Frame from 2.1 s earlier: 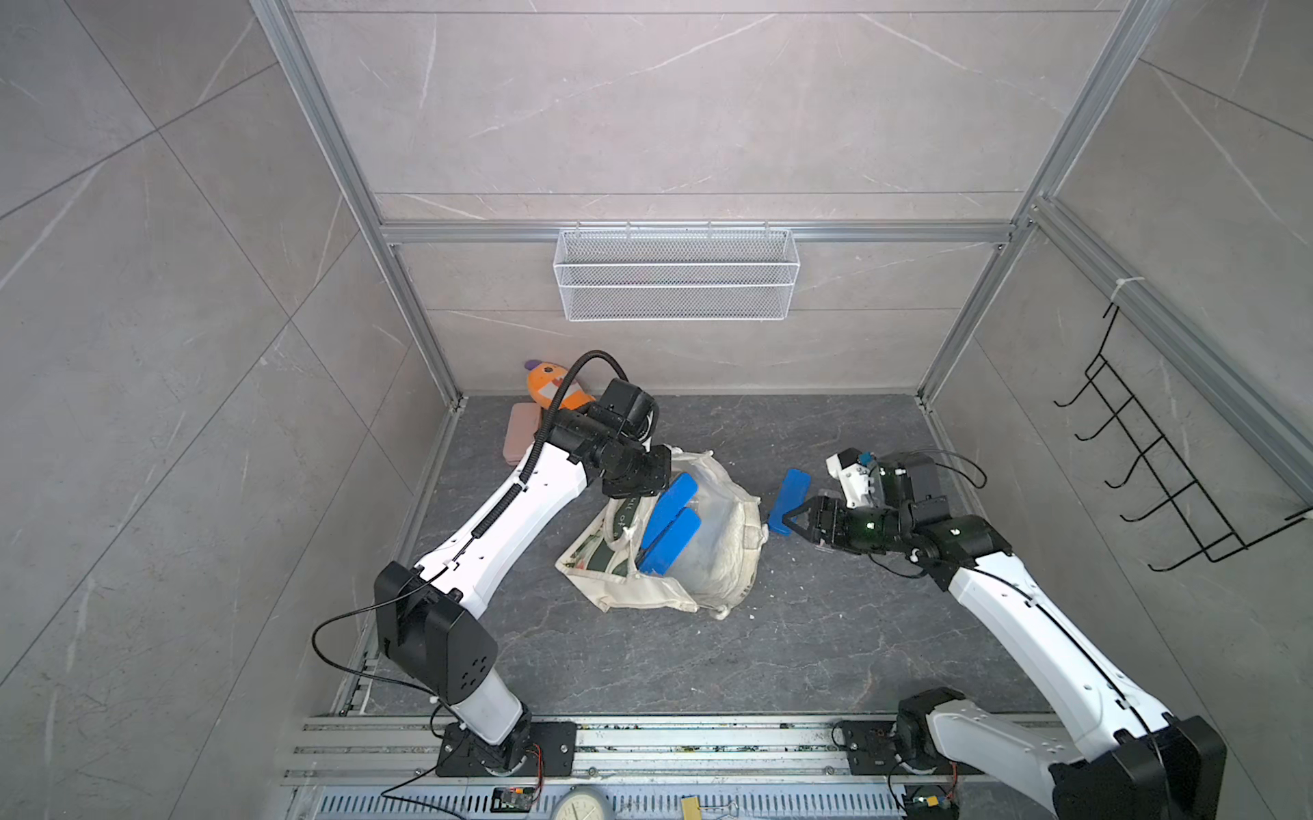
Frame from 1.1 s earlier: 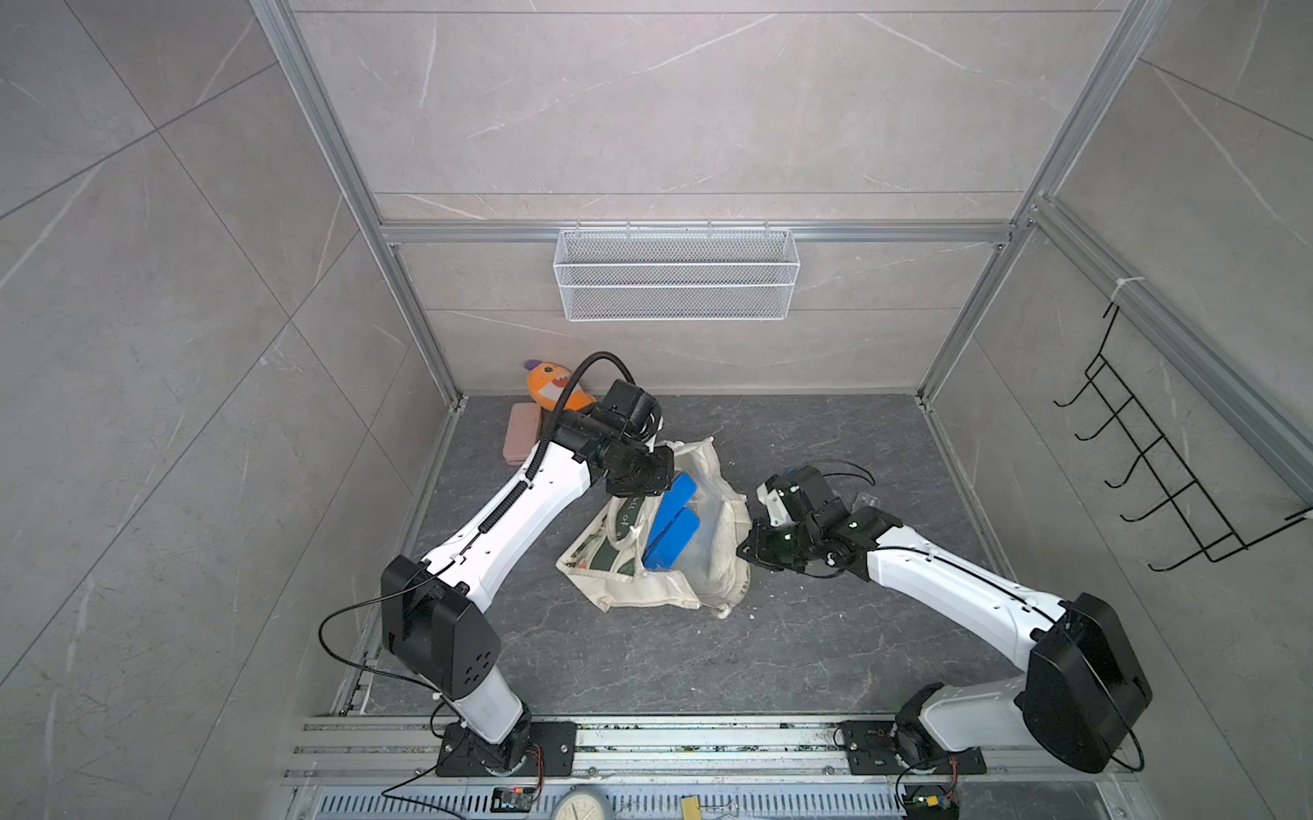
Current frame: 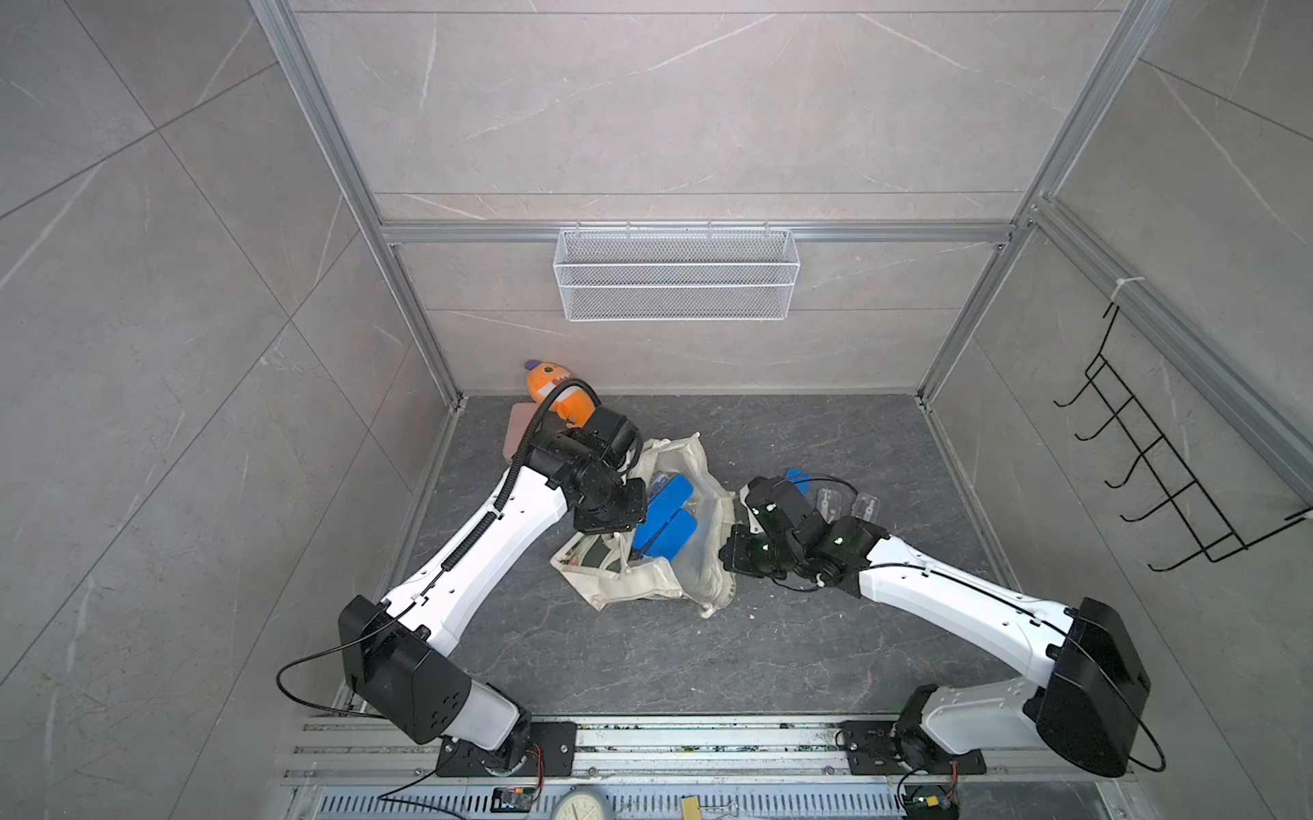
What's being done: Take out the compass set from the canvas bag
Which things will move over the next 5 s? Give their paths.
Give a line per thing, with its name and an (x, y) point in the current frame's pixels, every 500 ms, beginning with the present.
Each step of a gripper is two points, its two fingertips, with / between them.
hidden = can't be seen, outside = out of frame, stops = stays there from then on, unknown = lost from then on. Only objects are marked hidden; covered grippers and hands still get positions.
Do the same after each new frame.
robot's left gripper: (635, 523)/(637, 522) (637, 510)/(638, 510) (641, 511)/(643, 511) (644, 513)/(646, 513) (644, 513)/(646, 513) (642, 522)/(644, 522) (652, 527)/(653, 527) (651, 526)/(652, 526) (640, 494)/(642, 494) (643, 480)/(644, 481) (638, 509)/(640, 509)
robot's right gripper: (719, 555)/(721, 555) (719, 558)/(721, 559) (726, 538)/(752, 545) (661, 547)/(683, 552) (649, 530)/(673, 542) (658, 514)/(685, 533) (655, 507)/(680, 531) (651, 507)/(669, 526) (653, 528)/(662, 537) (617, 544)/(626, 552) (644, 523)/(661, 541)

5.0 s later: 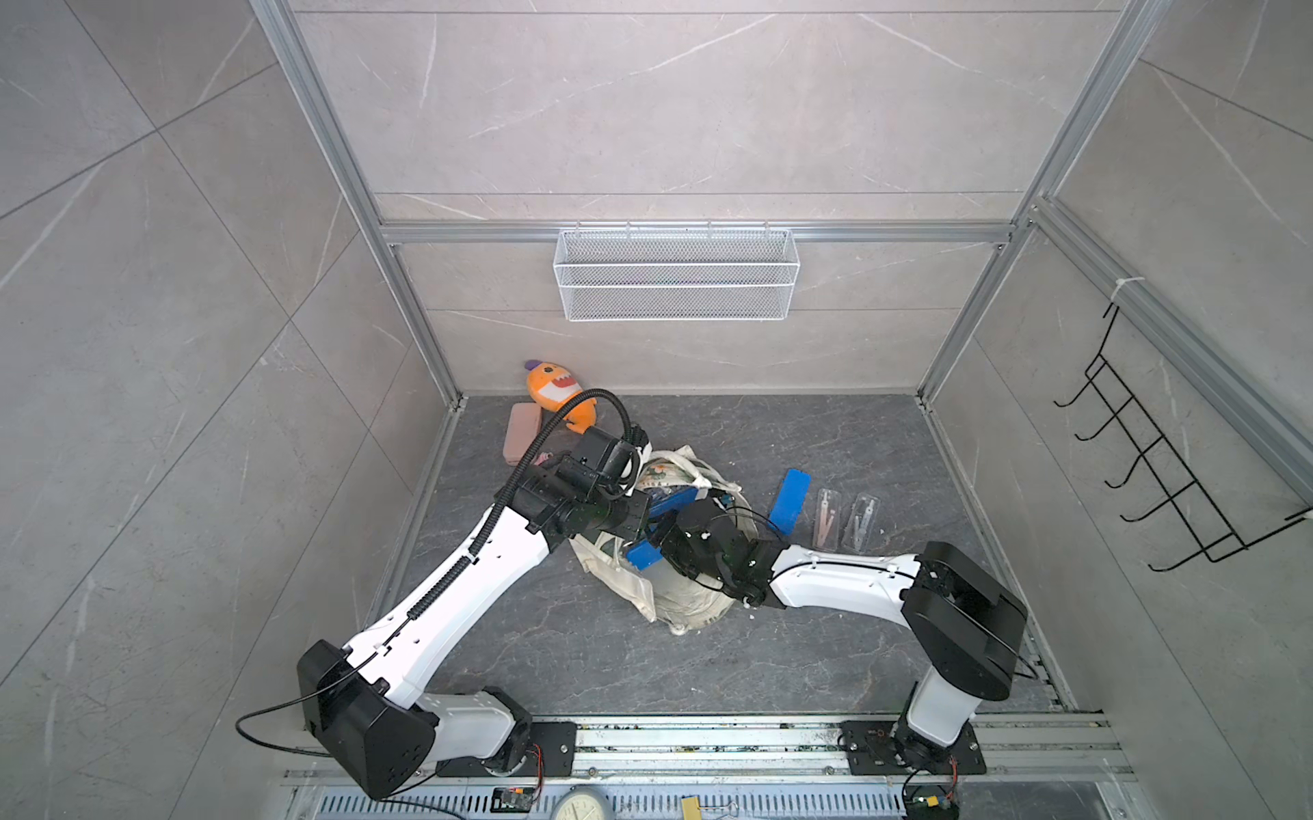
blue compass case: (671, 508) (671, 508) (676, 507) (683, 504) hidden hidden hidden hidden hidden (665, 564) (668, 549)
blue compass case: (656, 545) (657, 545) (669, 538) (679, 532) (665, 544) (655, 553) (656, 551) (654, 551) (658, 562) (665, 584) (669, 573)
clear packet with blue contents: hidden hidden hidden (677, 488) hidden hidden hidden hidden hidden hidden (660, 521)
robot's right gripper: (644, 523)/(661, 541) (658, 519)/(676, 542) (628, 526)/(647, 546) (592, 562)/(604, 567) (628, 527)/(652, 541) (629, 519)/(653, 530) (620, 523)/(638, 526) (622, 524)/(625, 525) (625, 532)/(627, 533) (638, 548)/(640, 549) (656, 542)/(659, 542)

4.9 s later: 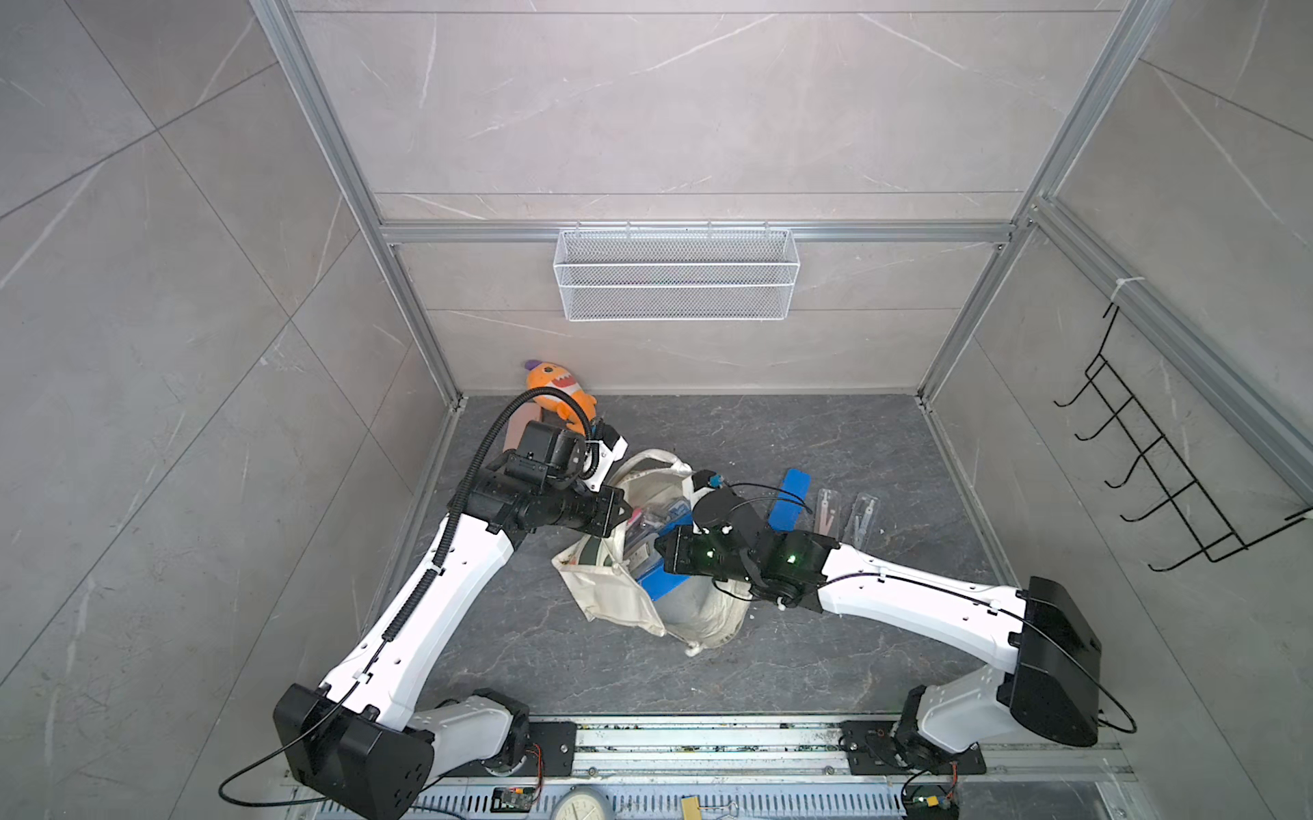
clear compass case with white label: (642, 551) (650, 534) (716, 493) (808, 443) (774, 443) (748, 463) (736, 478) stops
robot's right gripper: (656, 544)/(658, 544) (669, 522)/(672, 522) (752, 481)/(755, 481) (835, 435)/(838, 435) (790, 428)/(793, 430) (755, 449)/(757, 451) (756, 458)/(762, 464) (768, 431)/(780, 442) (716, 482)/(729, 488) (644, 552)/(669, 558) (659, 530)/(686, 551)

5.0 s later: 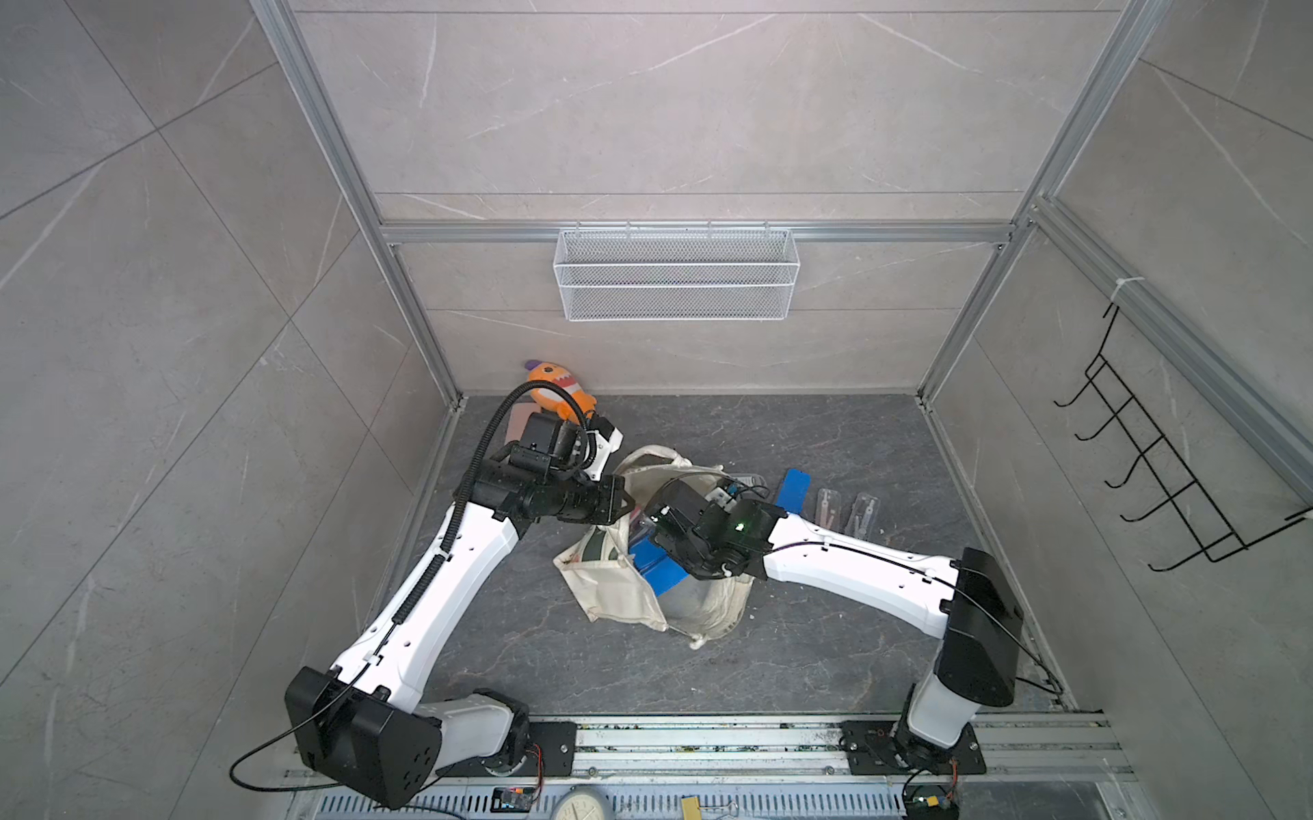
blue compass case: (667, 543) (669, 531) (660, 526) (672, 533) (684, 540) (685, 543) (689, 542) (688, 541) (678, 550) (659, 568) (653, 573)
blue compass case: (673, 568) (683, 553) (675, 548) (686, 558) (697, 569) (699, 571) (700, 572) (696, 572) (683, 578) (661, 587) (655, 592)
robot's left gripper: (634, 503)/(635, 503) (635, 504)/(636, 504) (634, 504)/(636, 504) (634, 504)/(636, 504) (635, 508)/(636, 508) (632, 514)/(633, 514) (630, 513)/(631, 513) (628, 507)/(630, 507) (608, 472)/(627, 473) (599, 537)/(617, 527) (596, 549)/(617, 534)
robot's right gripper: (660, 529)/(686, 550) (667, 512)/(691, 538) (657, 519)/(678, 540) (684, 540)/(689, 544) (692, 526)/(693, 527) (689, 506)/(690, 507) (697, 489)/(727, 502) (734, 492)/(772, 492) (727, 506)/(730, 506) (701, 522)/(704, 522) (694, 528)/(697, 528)

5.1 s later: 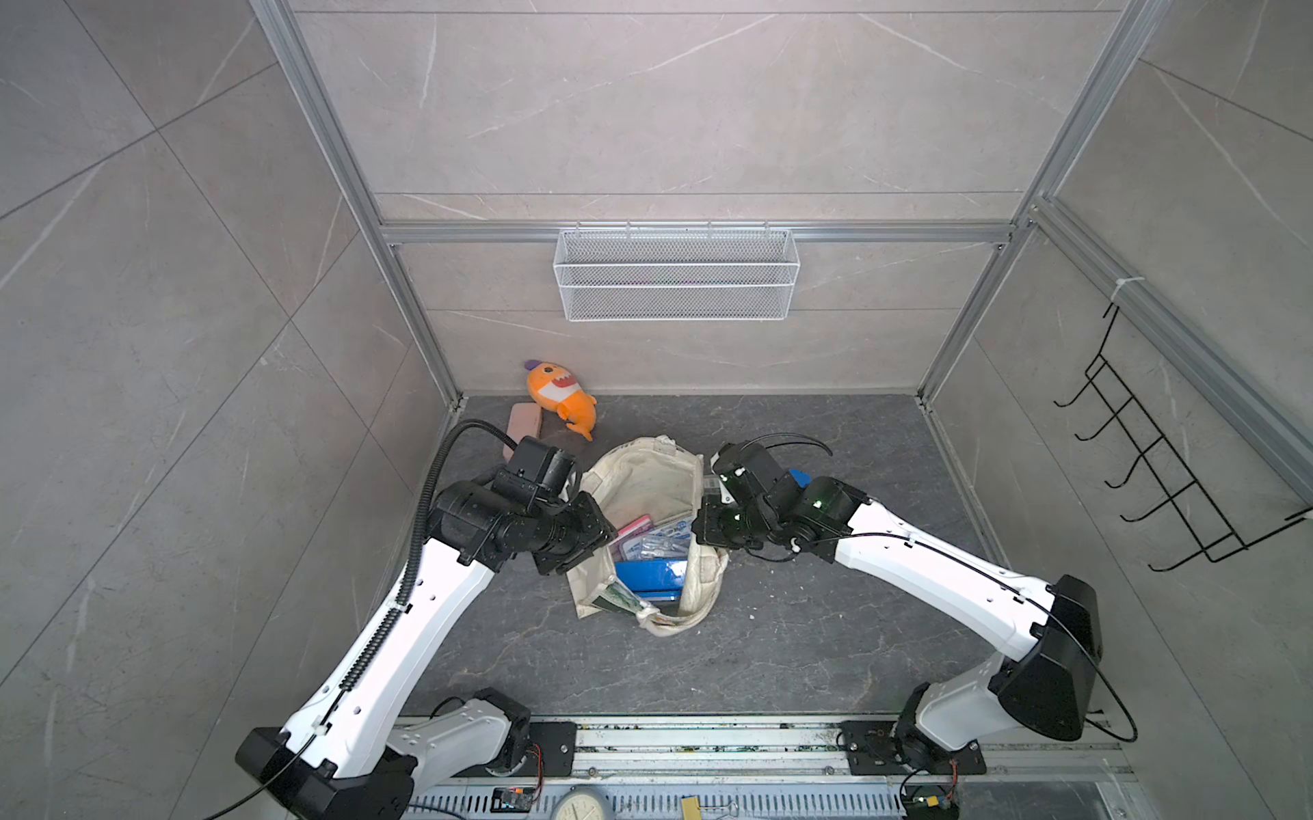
cream canvas bag: (648, 535) (652, 539) (655, 563) (631, 526) (596, 482) (619, 517) (623, 525) stops
blue compass case: (652, 574) (654, 576) (645, 580) (625, 569) (597, 514) (604, 536) (606, 540) (608, 542) stops
blue compass case: (654, 592) (654, 597) (640, 604) (629, 585) (597, 533) (606, 556) stops
clear packet with blue contents: (659, 539) (661, 541) (659, 543) (634, 536) (608, 478) (615, 490) (621, 493) (620, 496) (620, 498) hidden hidden
slim pink case: (630, 529) (632, 529) (633, 527) (611, 522) (581, 465) hidden hidden hidden hidden hidden hidden
robot's left gripper: (597, 548)/(619, 532) (601, 556)/(617, 545) (592, 596)/(593, 595) (587, 550)/(588, 550) (565, 515)/(565, 514) (578, 568)/(579, 568) (587, 576)/(588, 576) (586, 576)/(587, 576) (585, 581)/(586, 581) stops
robot's right gripper: (693, 528)/(697, 528) (701, 536)/(704, 537) (708, 543)/(711, 544) (652, 503)/(655, 504) (640, 460)/(643, 461) (665, 498)/(668, 500) (665, 498)/(682, 503) (615, 544)/(625, 546) (607, 536)/(641, 543) (599, 535)/(636, 535) (595, 545)/(629, 541)

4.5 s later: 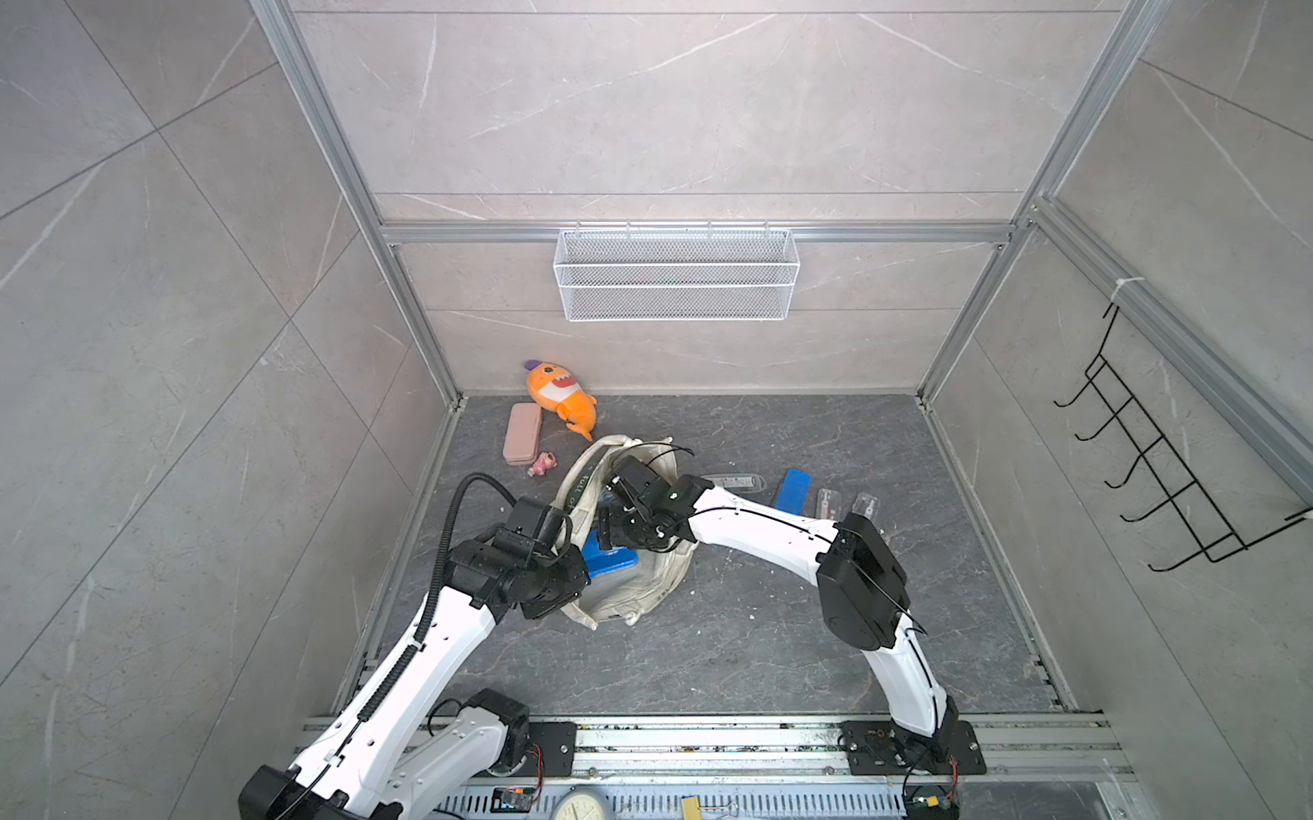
blue compass case: (609, 547) (609, 551) (609, 553) (606, 545) (607, 545) (663, 527) (739, 501) (756, 504) (730, 500) stops
robot's right gripper: (599, 536)/(636, 536) (595, 543)/(630, 539) (592, 549)/(616, 547) (592, 544)/(605, 543) (600, 543)/(609, 543) (675, 529)/(684, 529) (770, 499)/(779, 501) (775, 510)/(782, 514) (745, 500)/(751, 504) (754, 497)/(769, 508) (769, 473)/(790, 483)

